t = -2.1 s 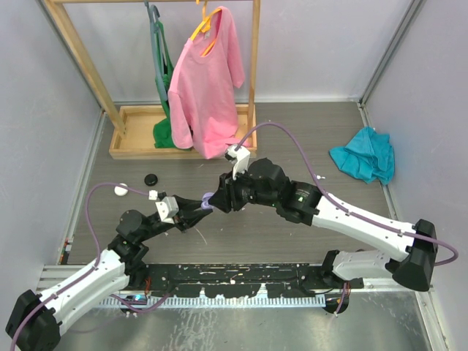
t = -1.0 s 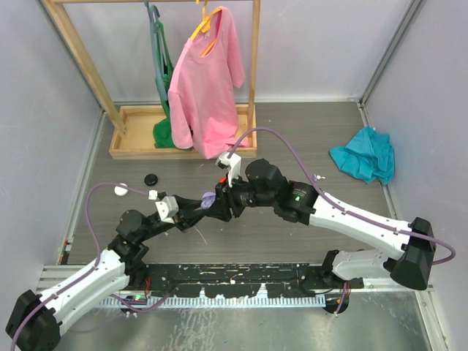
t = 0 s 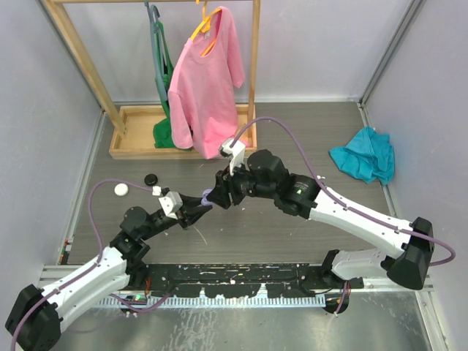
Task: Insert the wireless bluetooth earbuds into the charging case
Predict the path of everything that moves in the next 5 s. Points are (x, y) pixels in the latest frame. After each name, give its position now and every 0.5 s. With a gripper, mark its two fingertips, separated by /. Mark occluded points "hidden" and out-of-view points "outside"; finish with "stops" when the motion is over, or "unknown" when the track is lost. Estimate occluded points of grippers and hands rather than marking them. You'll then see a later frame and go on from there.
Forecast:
robot's right gripper: (208, 196)/(216, 188) (256, 175)/(268, 172) (291, 170)/(303, 171) (308, 171)/(317, 173) (313, 176)/(319, 177) (310, 178)/(315, 179) (311, 177)/(317, 178) (309, 178)/(313, 178) (273, 190)/(276, 190) (249, 213)/(252, 211) (246, 217)/(253, 214)

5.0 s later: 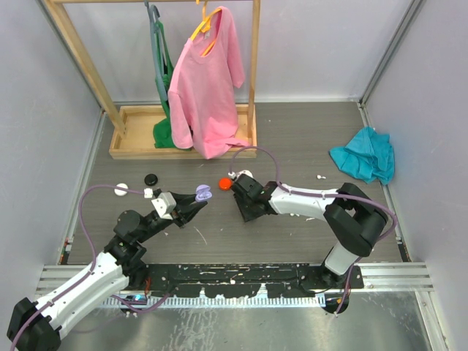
robot's right gripper: (246, 217)/(253, 214) (237, 219)/(244, 215) (229, 216)/(237, 211) (231, 210)/(237, 205) (234, 213)/(240, 209) (232, 218)/(239, 214) (231, 208)/(237, 204) (233, 212)/(239, 208) (235, 211)/(238, 209) (236, 198)/(239, 195) (231, 182)/(234, 179)

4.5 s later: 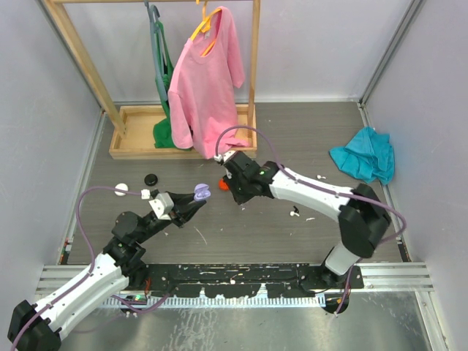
purple earbud charging case: (202, 192) (202, 195) (202, 197) (201, 197) (200, 196) (199, 196) (199, 196) (198, 196) (199, 196) (203, 198) (209, 201)
purple earbud: hidden hidden (214, 191) (207, 193) (203, 194) (203, 195) (202, 195) (200, 195) (200, 197) (205, 200) hidden
robot's left gripper: (202, 194)/(205, 199) (202, 197)/(205, 202) (202, 198)/(205, 203) (202, 198)/(205, 203) (202, 198)/(205, 203) (200, 197)/(203, 202) (200, 197)/(203, 203) (200, 197)/(203, 202) (200, 197)/(203, 202) (203, 199)/(206, 204) (210, 204)/(212, 209)
robot's right gripper: (236, 200)/(239, 197) (232, 182)/(235, 180) (217, 188)/(219, 185) (208, 193)/(210, 189) (204, 192)/(205, 188) (204, 195)/(205, 191) (203, 193)/(205, 190) (201, 194)/(203, 191) (202, 197)/(205, 191) (214, 192)/(220, 177) (210, 205)/(212, 190)

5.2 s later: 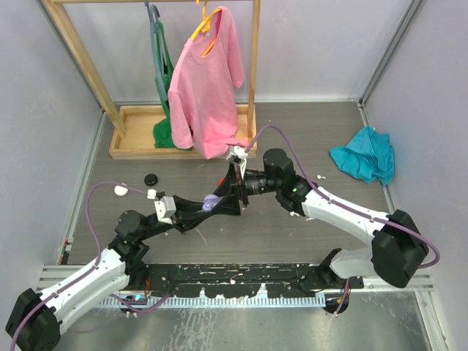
purple earbud charging case: (211, 203) (213, 199) (213, 197) (208, 187) (209, 187) hidden (211, 187) stops
black earbud charging case: (151, 180) (151, 180) (151, 180) (151, 180) (151, 180) (151, 180) (151, 180) hidden (151, 180) (158, 183) (174, 189)
robot's left gripper: (211, 205)/(213, 210) (213, 199)/(215, 205) (212, 197)/(215, 201) (206, 190)/(210, 191) (208, 193)/(212, 192) (207, 191)/(218, 186) (177, 193)/(195, 185) (140, 192)/(160, 181) (138, 185)/(155, 176) (146, 180)/(158, 175) (161, 190)/(171, 184)
robot's right gripper: (211, 211)/(212, 196) (214, 211)/(214, 195) (219, 201)/(225, 184) (246, 188)/(262, 179) (259, 181)/(278, 176) (260, 181)/(278, 176) (260, 181)/(278, 176) (259, 181)/(278, 176) (259, 181)/(278, 176) (259, 181)/(278, 176) (248, 189)/(265, 180)

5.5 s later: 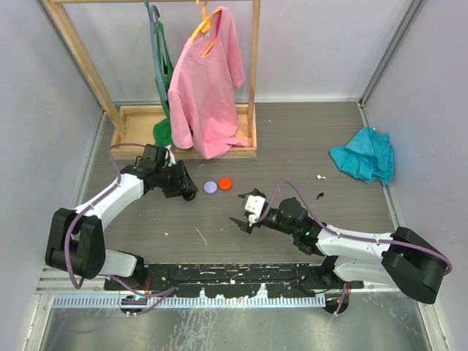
black earbud charging case: (189, 195) (204, 199) (215, 204) (216, 206) (217, 207) (219, 206) (223, 205) hidden (223, 195) (222, 205) (220, 205)
robot's left gripper: (185, 194)/(195, 190) (201, 198)/(212, 195) (212, 202)/(224, 201) (214, 206)/(226, 205) (214, 206)/(226, 206) (206, 197)/(226, 197) (189, 190)/(210, 192) (197, 186)/(214, 200) (212, 192)/(220, 212) (218, 198)/(223, 213) (221, 200)/(224, 213)
robot's right gripper: (230, 217)/(238, 196) (218, 226)/(216, 208) (219, 223)/(215, 211) (222, 216)/(218, 207) (221, 211)/(219, 207) (222, 210)/(221, 206) (227, 202)/(227, 196) (230, 195)/(231, 189) (227, 196)/(228, 190) (226, 207)/(226, 201) (224, 206)/(224, 200)

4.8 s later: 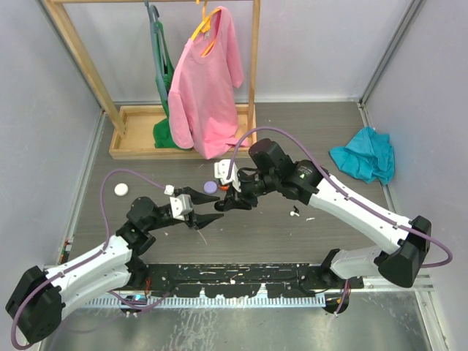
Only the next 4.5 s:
black earbud charging case: (220, 205) (219, 205) (217, 206) (215, 206) (216, 206) (216, 207) (214, 201) stops
robot's left gripper: (220, 199)/(223, 213) (221, 202)/(223, 211) (220, 205)/(221, 210) (217, 204)/(218, 209) (217, 205)/(218, 211) (217, 209)/(219, 214) (213, 202)/(216, 207) stops
robot's right gripper: (225, 207)/(225, 201) (223, 207)/(222, 200) (221, 209)/(220, 197) (220, 211)/(218, 194) (219, 206)/(219, 188) (220, 202)/(223, 184) (238, 182)/(253, 169) (273, 193)/(289, 191) (288, 204)/(299, 206) (293, 210)/(299, 211)

